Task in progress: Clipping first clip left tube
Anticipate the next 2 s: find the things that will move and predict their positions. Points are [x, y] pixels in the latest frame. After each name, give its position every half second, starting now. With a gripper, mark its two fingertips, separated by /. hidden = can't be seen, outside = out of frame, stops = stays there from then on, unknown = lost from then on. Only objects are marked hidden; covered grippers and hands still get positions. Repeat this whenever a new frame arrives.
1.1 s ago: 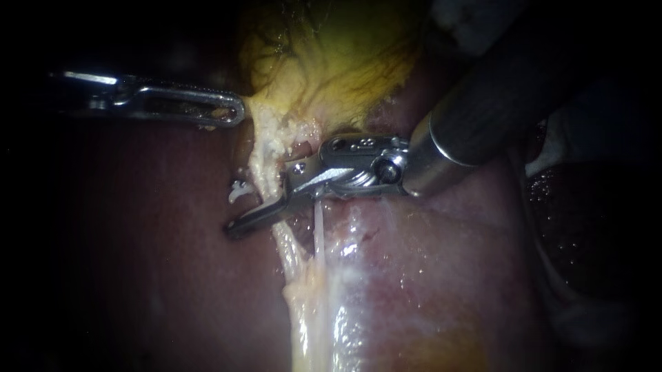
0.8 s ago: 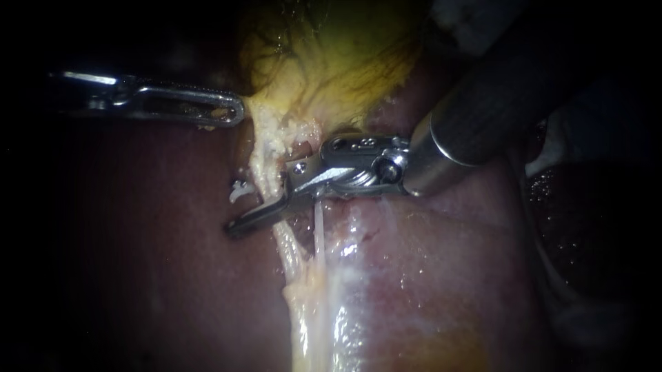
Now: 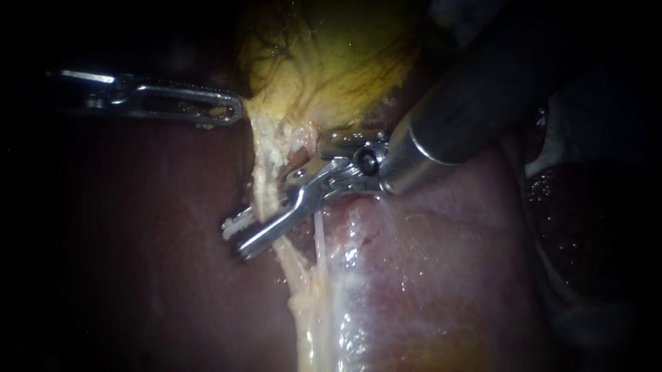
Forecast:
white surgical clip: [252, 225] [277, 263] [288, 281] [286, 289] [283, 287]
right gripper: [239, 254]/[222, 226] [267, 295]/[248, 262] [281, 312]/[259, 281] [273, 315]/[257, 292] [262, 308]/[254, 297]

